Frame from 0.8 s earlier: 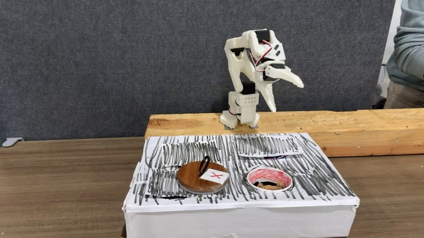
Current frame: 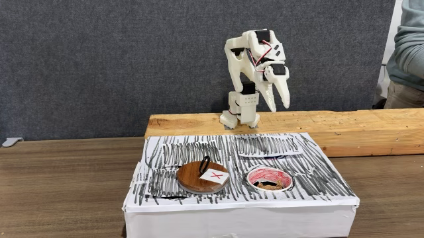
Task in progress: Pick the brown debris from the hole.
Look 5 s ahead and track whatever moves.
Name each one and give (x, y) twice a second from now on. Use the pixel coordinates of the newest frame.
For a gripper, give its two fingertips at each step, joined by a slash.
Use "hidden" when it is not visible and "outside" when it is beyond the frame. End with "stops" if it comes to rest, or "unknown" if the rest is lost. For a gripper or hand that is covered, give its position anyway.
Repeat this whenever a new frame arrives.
brown twine bundle: (270, 187) (270, 187) (270, 187) (270, 187) (270, 187) (270, 187) (271, 187) (272, 186) (271, 174) (270, 119) (258, 99)
white robot gripper: (288, 108)/(274, 111) (288, 119)/(274, 120) (288, 130)/(274, 129) (284, 147)/(272, 144) (277, 173)/(266, 166) (279, 188)/(267, 181) (277, 192)/(267, 187) (267, 193)/(261, 189) (264, 180)/(261, 177) (262, 127)/(260, 123) (250, 106)/(248, 102)

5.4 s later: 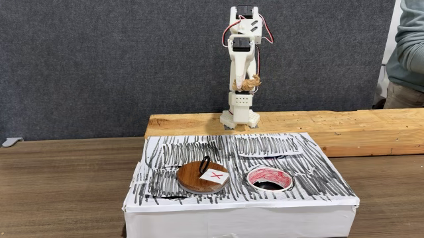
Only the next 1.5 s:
brown twine bundle: (248, 83) (241, 146) (238, 171) (238, 172)
white robot gripper: (239, 89)/(239, 86) (225, 93)/(230, 97) (219, 95)/(226, 101) (218, 95)/(226, 101)

